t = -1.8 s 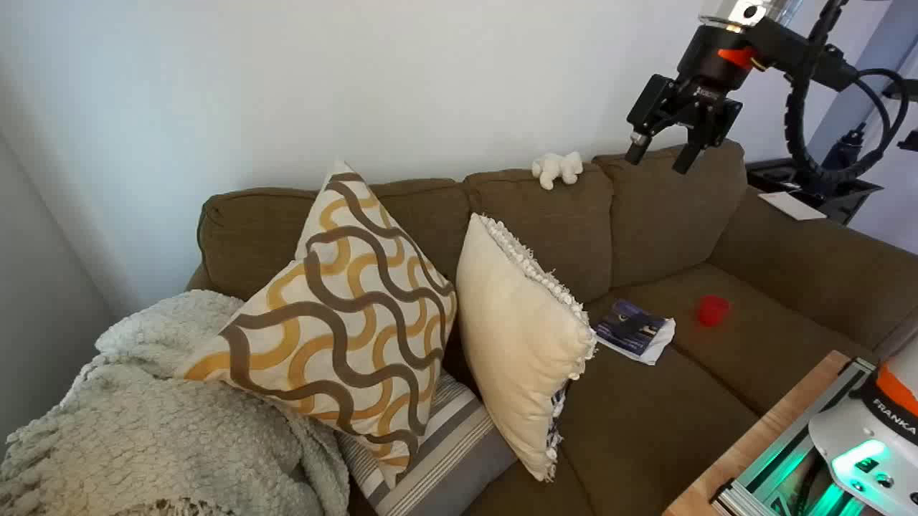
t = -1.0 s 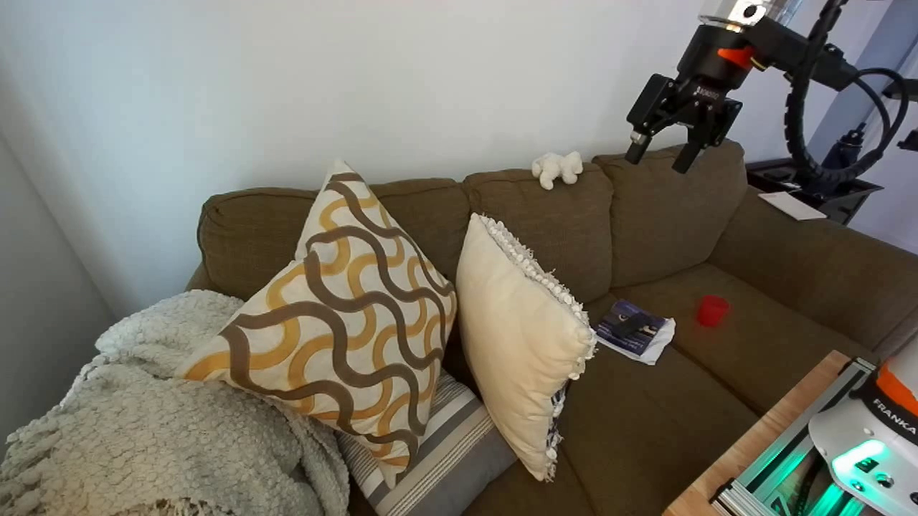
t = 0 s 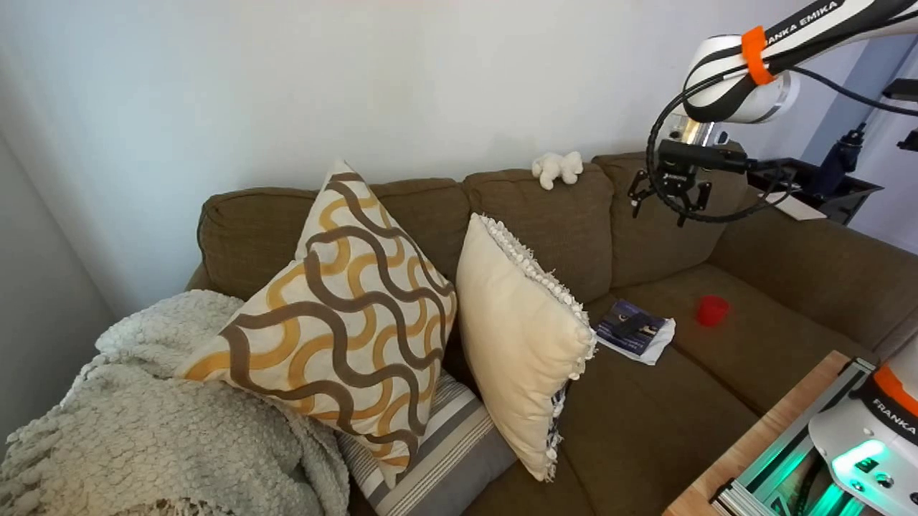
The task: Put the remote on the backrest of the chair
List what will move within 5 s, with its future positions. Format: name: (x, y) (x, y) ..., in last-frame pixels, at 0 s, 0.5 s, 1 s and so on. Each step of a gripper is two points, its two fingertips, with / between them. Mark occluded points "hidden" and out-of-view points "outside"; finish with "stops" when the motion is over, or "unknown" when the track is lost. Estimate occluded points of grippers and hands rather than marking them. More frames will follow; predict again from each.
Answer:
gripper: (677, 225)/(636, 218) (707, 240)/(666, 229) (703, 242)/(662, 231) (663, 281)/(630, 270) (651, 299)/(623, 289) (643, 304)/(617, 291) (659, 307)/(633, 293) (656, 308)/(632, 293) (653, 326)/(629, 311) (644, 329)/(620, 314) (638, 330)/(614, 316)

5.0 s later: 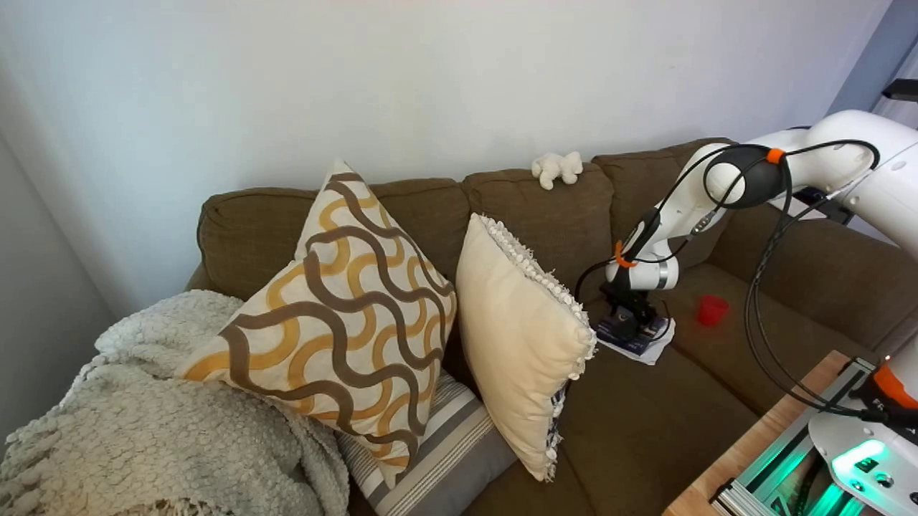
black remote control: (630, 325) (630, 325) (627, 304) (630, 281) (649, 268) (626, 243) (584, 197) (567, 143) (536, 139) (520, 142) (523, 161)
gripper: (638, 330)/(614, 316) (632, 328)/(619, 320) (632, 312)/(618, 305) (634, 288)/(617, 282) (658, 274)/(640, 267) (646, 279)/(628, 271) (583, 207)/(570, 195) (574, 158)/(564, 144) (536, 146)/(525, 133) (523, 149)/(511, 137) (527, 168)/(515, 158)

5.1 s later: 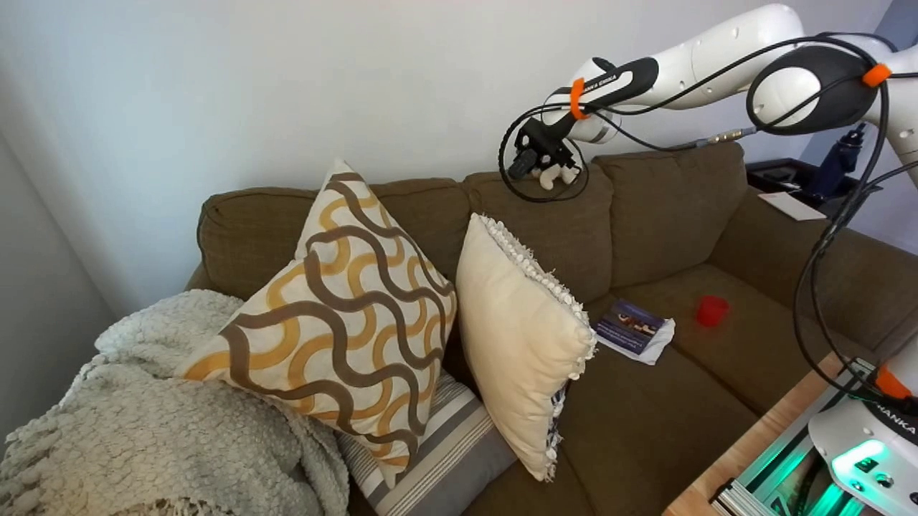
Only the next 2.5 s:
black remote control: (524, 163) (517, 166) (512, 170) (512, 174) stops

